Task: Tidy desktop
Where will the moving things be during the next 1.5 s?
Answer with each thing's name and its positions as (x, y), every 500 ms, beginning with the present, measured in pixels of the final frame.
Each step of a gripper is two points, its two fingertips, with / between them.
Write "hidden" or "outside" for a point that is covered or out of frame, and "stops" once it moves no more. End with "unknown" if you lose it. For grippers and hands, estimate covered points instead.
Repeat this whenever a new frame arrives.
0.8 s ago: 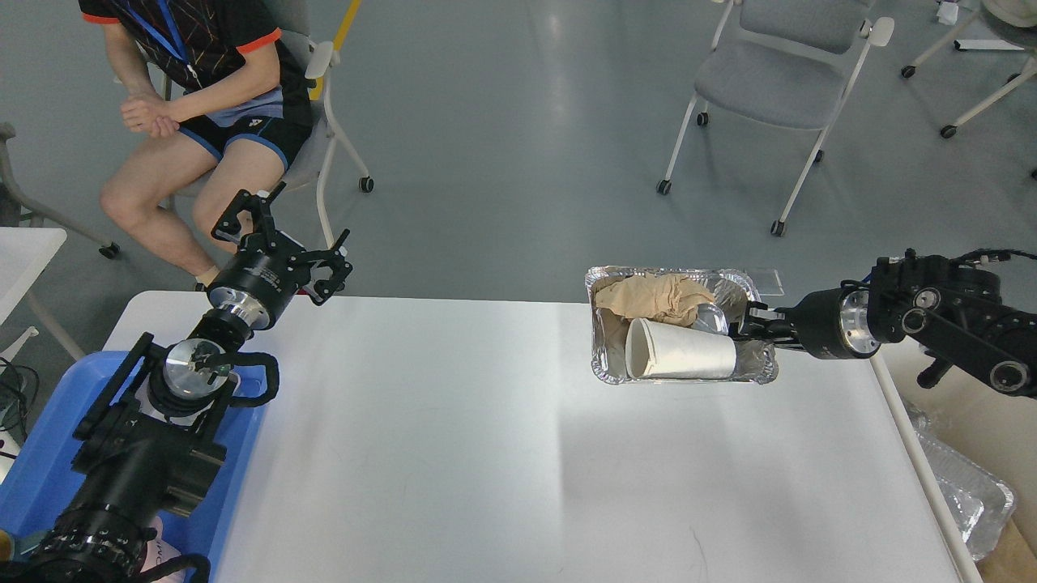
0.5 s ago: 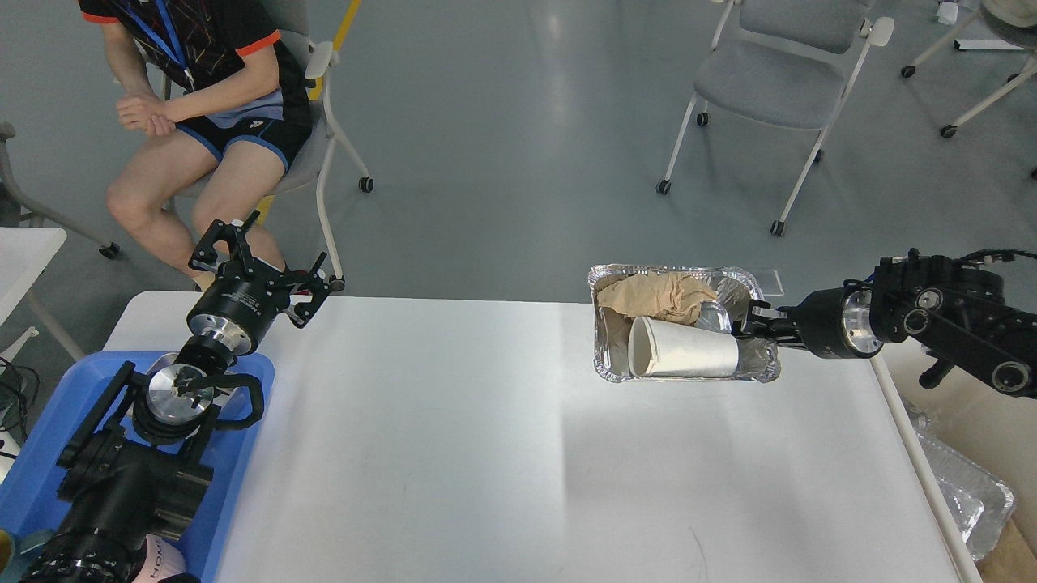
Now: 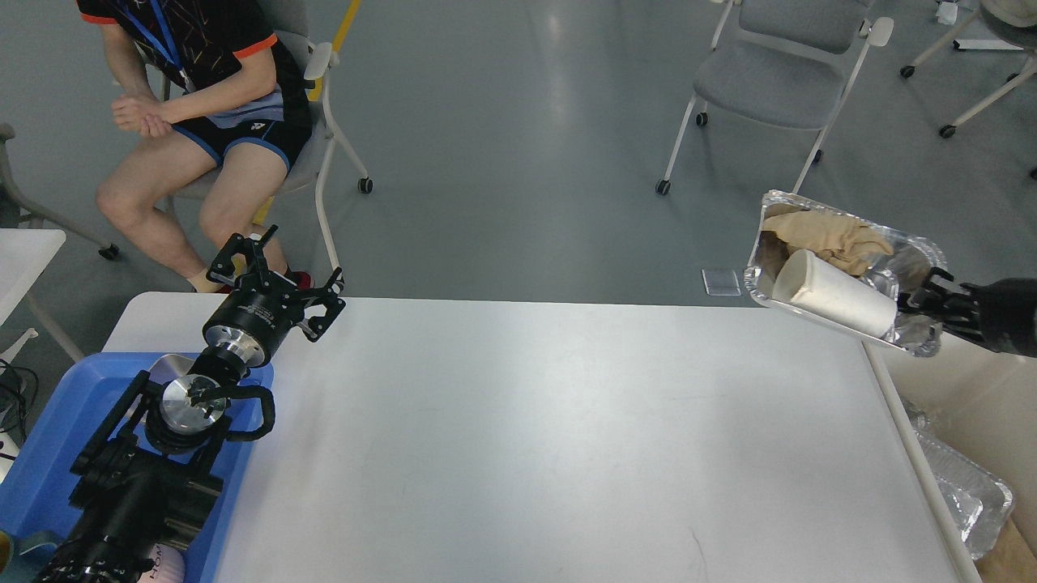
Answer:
aluminum foil tray: (846, 272) (1016, 330) (989, 420) (970, 492)
white paper cup: (834, 293) (1022, 354) hidden hidden
crumpled brown paper: (826, 238) (1017, 307) (980, 402) (952, 476)
robot's left gripper: (281, 229)/(337, 267) (295, 243)/(349, 282) (294, 251)/(347, 290) (295, 254)/(348, 294)
robot's right gripper: (874, 293)/(874, 293) outside outside (940, 217)/(909, 275)

